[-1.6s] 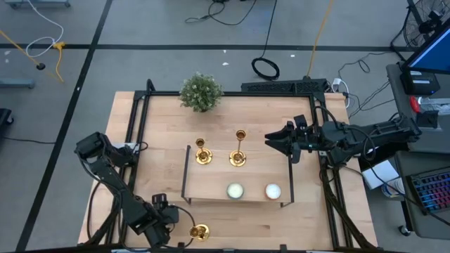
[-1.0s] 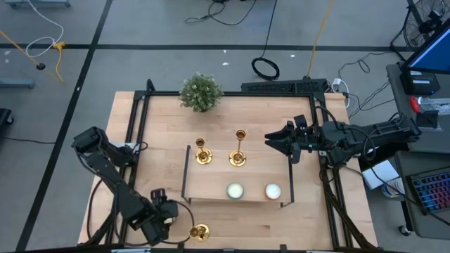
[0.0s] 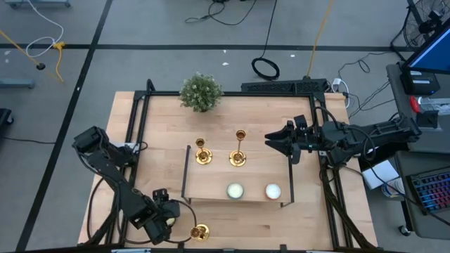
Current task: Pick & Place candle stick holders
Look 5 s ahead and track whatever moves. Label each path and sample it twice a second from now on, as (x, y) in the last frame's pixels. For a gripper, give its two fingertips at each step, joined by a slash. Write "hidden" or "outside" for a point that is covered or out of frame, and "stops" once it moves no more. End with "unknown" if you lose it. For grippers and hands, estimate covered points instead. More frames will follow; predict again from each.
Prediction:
yellow candle in glass jar: (169, 223) (169, 223) (169, 223) (169, 223) (169, 223) (167, 218) (162, 205) (175, 195) (193, 186) hidden hidden
robot's left gripper: (170, 205)/(171, 225) (168, 207)/(170, 226) (169, 209)/(171, 228) (169, 211)/(171, 229) (169, 213)/(170, 230) (165, 211)/(167, 225) (157, 202)/(163, 216) (172, 186)/(177, 198) (192, 181)/(195, 195) (198, 176)/(200, 191) (200, 179)/(202, 194)

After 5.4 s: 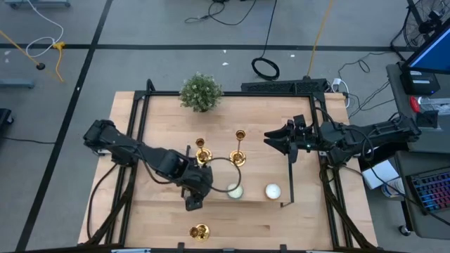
robot's left gripper: (200, 183)/(202, 198) (198, 179)/(201, 196) (201, 179)/(203, 195) (201, 176)/(203, 190) (205, 173)/(207, 184) (205, 169)/(205, 169) (200, 169)/(200, 169) (193, 165)/(193, 165) (200, 170)/(200, 170) (203, 171)/(203, 171) (203, 175)/(203, 175)

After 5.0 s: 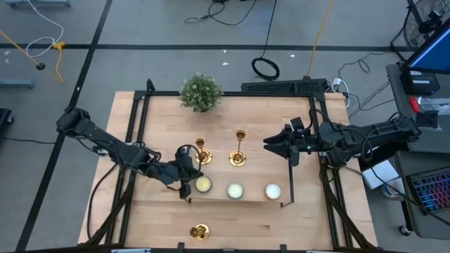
robot's left gripper: (203, 175)/(203, 175) (201, 179)/(201, 179) (198, 171)/(198, 171) (207, 173)/(207, 173) (216, 186)/(216, 186) (215, 186)/(215, 186) (212, 185)/(212, 185) (213, 180)/(213, 180) (208, 173)/(208, 173) (196, 190)/(196, 190) (207, 191)/(207, 191)
robot's right gripper: (263, 146)/(263, 141) (263, 147)/(263, 142) (263, 147)/(263, 142) (263, 147)/(263, 142) (263, 148)/(263, 143) (263, 148)/(263, 143) (263, 148)/(263, 143) (263, 148)/(263, 143) (261, 145)/(261, 142) (253, 143)/(252, 139) (243, 154)/(243, 149)

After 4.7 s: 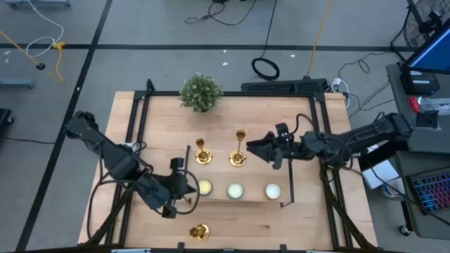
robot's left gripper: (196, 190)/(196, 190) (211, 191)/(211, 191) (220, 185)/(220, 185) (196, 174)/(196, 174) (187, 182)/(187, 182) (181, 184)/(181, 184) (180, 183)/(180, 183) (180, 184)/(180, 184) (181, 193)/(181, 193) (205, 196)/(205, 196) (221, 188)/(221, 188)
robot's right gripper: (246, 147)/(246, 143) (247, 156)/(246, 151) (252, 179)/(249, 174) (236, 198)/(236, 198) (219, 200)/(219, 200) (217, 193)/(217, 193) (215, 189)/(215, 189) (214, 188)/(214, 188) (213, 185)/(213, 185) (214, 191)/(214, 191) (234, 181)/(234, 181)

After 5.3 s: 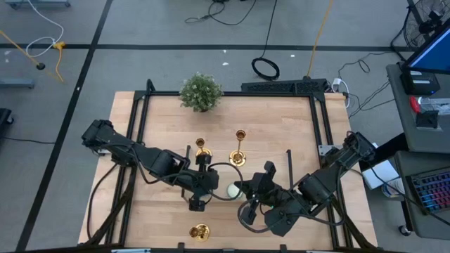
robot's left gripper: (216, 186)/(216, 186) (215, 188)/(215, 188) (213, 189)/(213, 189) (212, 188)/(212, 188) (212, 172)/(212, 172) (201, 173)/(201, 173) (203, 169)/(203, 169) (202, 172)/(202, 172) (201, 175)/(201, 175) (201, 177)/(201, 177) (200, 178)/(200, 178)

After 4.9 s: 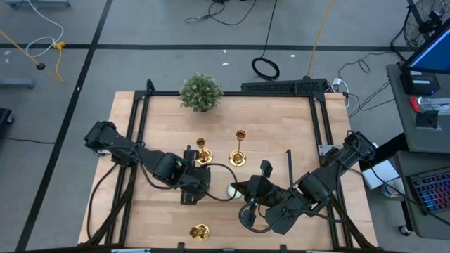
robot's left gripper: (200, 178)/(200, 178) (200, 177)/(200, 177) (200, 168)/(200, 168) (184, 177)/(184, 177) (159, 218)/(159, 218) (153, 245)/(153, 246) (169, 236)/(169, 237) (184, 236)/(182, 246) (195, 227)/(193, 238) (200, 226)/(198, 237) (200, 232)/(199, 237)
robot's right gripper: (232, 183)/(232, 183) (232, 183)/(232, 183) (232, 181)/(232, 181) (236, 171)/(236, 171) (235, 169)/(235, 169) (234, 168)/(234, 168) (233, 168)/(233, 168) (233, 170)/(233, 170) stops

